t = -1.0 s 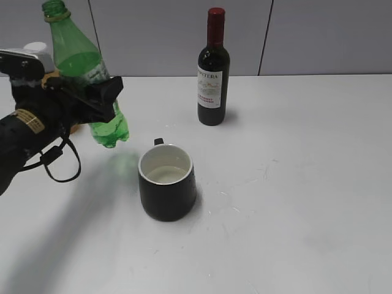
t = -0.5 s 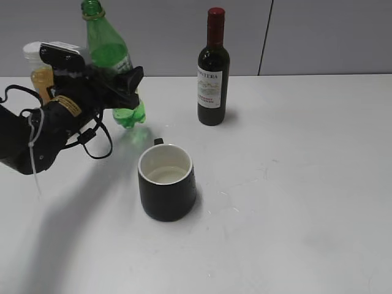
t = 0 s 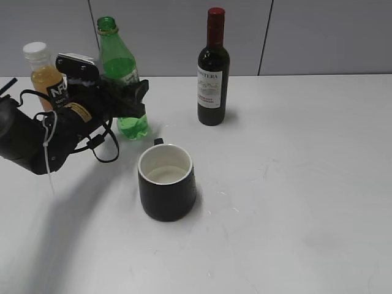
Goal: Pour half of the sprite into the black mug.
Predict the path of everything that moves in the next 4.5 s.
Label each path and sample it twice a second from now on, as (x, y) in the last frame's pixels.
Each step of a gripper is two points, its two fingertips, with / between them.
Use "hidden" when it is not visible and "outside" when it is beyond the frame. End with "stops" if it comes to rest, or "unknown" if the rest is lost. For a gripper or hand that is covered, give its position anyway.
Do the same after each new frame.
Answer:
green Sprite bottle: (122, 81) (119, 82) (117, 82) (114, 82) stops
robot's left gripper: (124, 77)/(144, 84) (122, 78)/(147, 86) (115, 76)/(142, 85) (100, 79)/(128, 89) (87, 83)/(117, 95) (47, 110)/(79, 123) outside/(29, 162) outside outside outside

